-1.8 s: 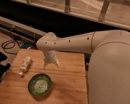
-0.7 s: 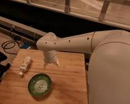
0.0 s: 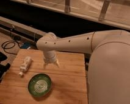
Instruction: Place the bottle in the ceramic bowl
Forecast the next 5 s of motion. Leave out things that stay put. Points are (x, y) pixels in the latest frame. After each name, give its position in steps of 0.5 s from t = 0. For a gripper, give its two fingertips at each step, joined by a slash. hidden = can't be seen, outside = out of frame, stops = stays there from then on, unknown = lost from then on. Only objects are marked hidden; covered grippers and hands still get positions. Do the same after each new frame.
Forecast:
robot's right gripper: (46, 68)/(58, 67) (46, 68)/(58, 67) (46, 68)/(59, 67) (46, 68)/(59, 67) (38, 62)/(51, 60) (29, 59)/(42, 56) (29, 59)/(42, 56) (21, 59)/(34, 55) (16, 59)/(29, 55) (16, 60)/(29, 56) (18, 61)/(30, 58)

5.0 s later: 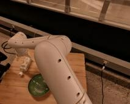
white plastic bottle: (25, 66) (25, 66) (25, 66) (25, 66) (26, 66) (28, 65) (29, 62) (32, 59) (38, 63) (41, 65) (41, 72)
robot's right gripper: (18, 61)/(30, 58) (20, 61)/(31, 59) (20, 61)/(31, 59) (22, 65)/(33, 62) (23, 66)/(31, 64) (27, 64)/(28, 64) (28, 60)/(29, 60) (31, 56)/(32, 56) (38, 61)/(39, 60) (39, 62)/(40, 62) (40, 67)/(41, 67)

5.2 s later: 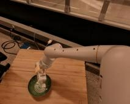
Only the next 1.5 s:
white plastic bottle: (41, 76) (43, 82) stops
robot's right gripper: (40, 72)/(41, 72) (41, 77)/(42, 77) (36, 78)/(46, 76) (34, 78)/(48, 76)

